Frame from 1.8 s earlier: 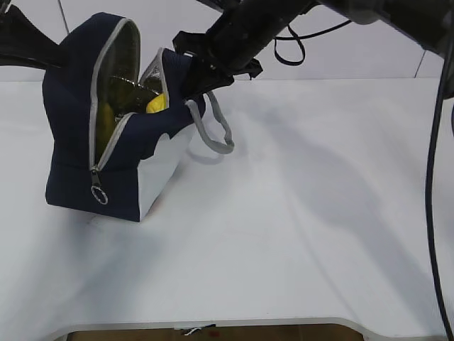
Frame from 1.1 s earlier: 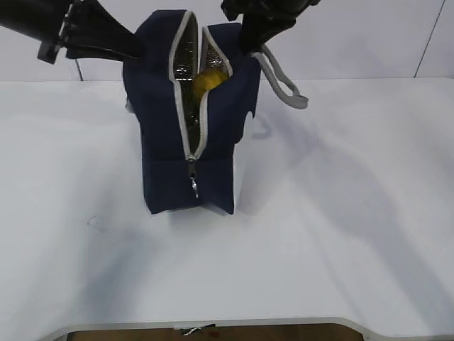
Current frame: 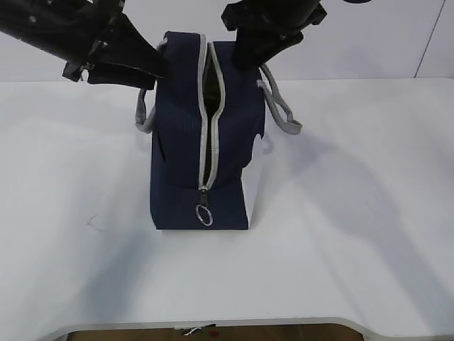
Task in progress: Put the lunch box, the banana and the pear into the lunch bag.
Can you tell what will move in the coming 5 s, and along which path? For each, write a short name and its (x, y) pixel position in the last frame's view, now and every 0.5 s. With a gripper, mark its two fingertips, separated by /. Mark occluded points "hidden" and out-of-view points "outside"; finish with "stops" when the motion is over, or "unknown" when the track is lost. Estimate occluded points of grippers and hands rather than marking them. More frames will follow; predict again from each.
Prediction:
robot's left gripper: (159, 83)/(169, 72) (131, 83)/(145, 67) (34, 66)/(57, 62) (4, 33)/(27, 28) (11, 30)/(35, 21) (14, 29)/(37, 20) stops
robot's right gripper: (238, 64)/(255, 62) (241, 3)/(270, 1) outside (348, 19)/outside (372, 64)/(409, 41) (325, 179)/(348, 137) (263, 183)/(290, 156) (231, 217)/(255, 191) (213, 240)/(236, 215) (198, 236)/(221, 213) (188, 234)/(211, 212)

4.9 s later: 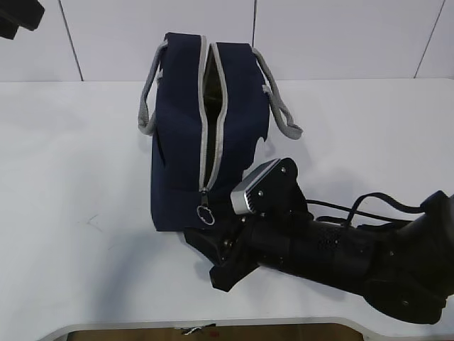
navy and white lunch bag: (206, 134) (206, 134) (206, 134) (206, 134) (206, 134) (206, 134) (206, 136) (207, 132) (206, 127) (201, 117) (197, 116)
robot's left gripper: (16, 28)/(35, 20) (18, 27)/(36, 19) (20, 26)/(37, 17) (20, 26)/(37, 17) (23, 24)/(39, 15) (24, 23)/(40, 14) (24, 23)/(40, 15) (24, 23)/(40, 15) (22, 64)/(39, 58) (37, 145)/(50, 148) (106, 129)/(127, 137)
robot's right gripper: (189, 235)/(211, 212) (188, 234)/(210, 212) (186, 247)/(208, 225) (185, 238)/(203, 221) (191, 232)/(204, 221) (199, 224)/(203, 221) (199, 231)/(200, 230) (210, 195)/(211, 195) (209, 132)/(210, 131) (194, 62)/(195, 61) (184, 54)/(185, 54)

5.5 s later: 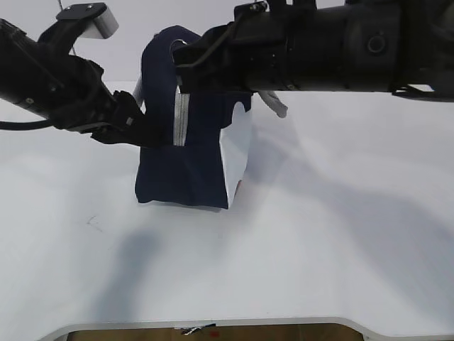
navy and white lunch bag: (194, 119) (182, 133) (177, 138) (175, 141) (172, 143) (169, 152) (165, 158) (162, 161) (167, 166) (164, 169) (158, 170)
robot's left gripper: (143, 132)/(162, 139) (139, 158)/(139, 159) (129, 160)/(129, 160) (124, 166)/(124, 166) (116, 165)/(117, 165) (111, 190)/(112, 190) (107, 202)/(108, 203) (102, 194)/(106, 199) (82, 138)/(106, 148) (120, 95)/(140, 90) (134, 118)/(136, 118)
robot's right gripper: (179, 57)/(180, 57) (177, 55)/(178, 55) (195, 47)/(196, 46) (201, 28)/(202, 27) (205, 14)/(206, 13) (215, 11)/(216, 10) (215, 17)/(216, 16) (199, 20)/(201, 19) (183, 24)/(184, 23) (173, 40)/(174, 39) (170, 42)/(171, 41)

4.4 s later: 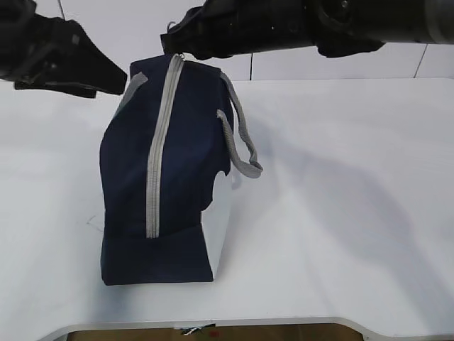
navy and white lunch bag: (166, 169) (160, 170) (148, 170) (128, 168) (113, 168) (108, 176) (106, 177) (105, 178) (103, 177) (100, 172) (98, 168)
robot's left gripper: (102, 88)/(126, 85) (134, 115)/(144, 112) (123, 105)/(124, 105) (94, 112)/(94, 113) (79, 99)/(80, 100) (71, 105)/(72, 106) (71, 106)/(72, 108) (76, 43)/(93, 53) (118, 66)/(134, 73) (130, 68)/(131, 69) (128, 63)/(128, 64)
robot's right gripper: (175, 37)/(176, 37) (170, 41)/(171, 41) (175, 26)/(176, 26) (187, 38)/(188, 38) (203, 59)/(204, 59) (200, 88)/(201, 88) (198, 90)/(199, 90) (198, 88)/(199, 88) (198, 88)/(198, 88) (198, 87)/(199, 87) (205, 97)/(206, 97)

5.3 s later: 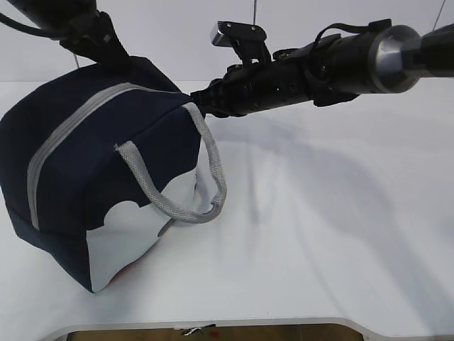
robot's left gripper: (127, 66)/(128, 66) (126, 68)/(127, 68) (126, 68)/(127, 69) (125, 69)/(126, 69) (125, 69)/(126, 70) (121, 60)/(134, 67) (119, 48)/(141, 61) (112, 45)/(140, 59) (60, 44)/(88, 54) (45, 25)/(74, 33) (43, 24)/(75, 26)
robot's right gripper: (204, 107)/(204, 107) (202, 111)/(203, 111) (205, 105)/(206, 105) (210, 90)/(219, 88) (204, 67)/(224, 59) (200, 31)/(220, 16) outside (209, 11)/outside (249, 3)/outside (285, 48)/(297, 7) (280, 62)/(299, 27)

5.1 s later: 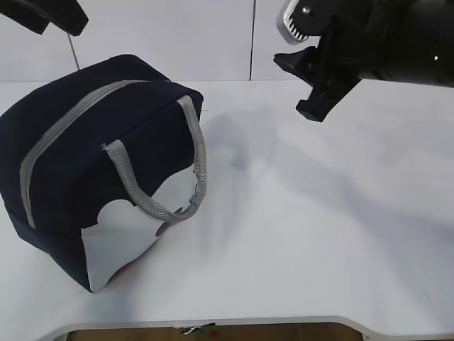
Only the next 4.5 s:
robot's left gripper: (49, 25)/(81, 26) outside/(29, 44) outside outside stops
robot's right gripper: (280, 62)/(299, 27) (282, 62)/(303, 27) (283, 87)/(302, 53) (276, 93)/(294, 58) (276, 93)/(293, 59) (276, 94)/(293, 59) (276, 93)/(294, 59) (276, 93)/(294, 59) (272, 96)/(289, 61) (264, 95)/(283, 61)

